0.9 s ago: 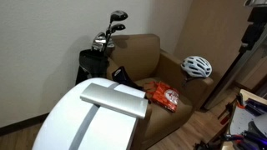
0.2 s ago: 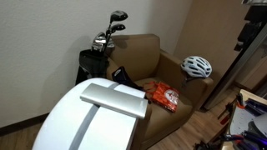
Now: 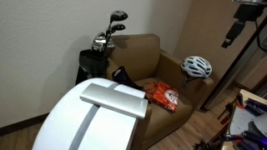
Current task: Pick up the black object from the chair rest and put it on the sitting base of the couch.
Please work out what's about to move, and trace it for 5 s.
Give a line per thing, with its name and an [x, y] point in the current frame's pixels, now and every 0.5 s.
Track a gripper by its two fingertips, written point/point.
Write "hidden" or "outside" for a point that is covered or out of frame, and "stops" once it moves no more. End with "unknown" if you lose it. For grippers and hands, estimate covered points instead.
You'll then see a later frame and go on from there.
black golf club head cover: [126, 80] [126, 80] [126, 80] [126, 80] [126, 80] [126, 80] [126, 80] [125, 80] [124, 80] [126, 79] [137, 77]
gripper: [228, 45]/[224, 47] [197, 40]/[194, 43] [185, 40]/[181, 43] [168, 45]/[164, 49] [144, 59]/[138, 62] [141, 63]/[134, 66] [138, 71]/[128, 73] [135, 79]/[124, 80] [128, 83]/[120, 84] [126, 81]/[123, 82] [138, 75]/[137, 75]

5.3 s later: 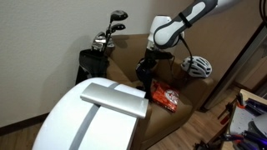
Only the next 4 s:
black golf club head cover: [145, 76] [142, 84] [140, 92] [141, 97] [141, 98] [142, 99] [142, 102] stops
gripper: [146, 74]/[145, 74] [139, 83]/[138, 83] [138, 92]/[137, 92] [139, 95]/[138, 95] [142, 94]/[138, 95] [143, 85]/[135, 88] [145, 77]/[137, 80] [164, 73]/[157, 77] [176, 71]/[173, 78]

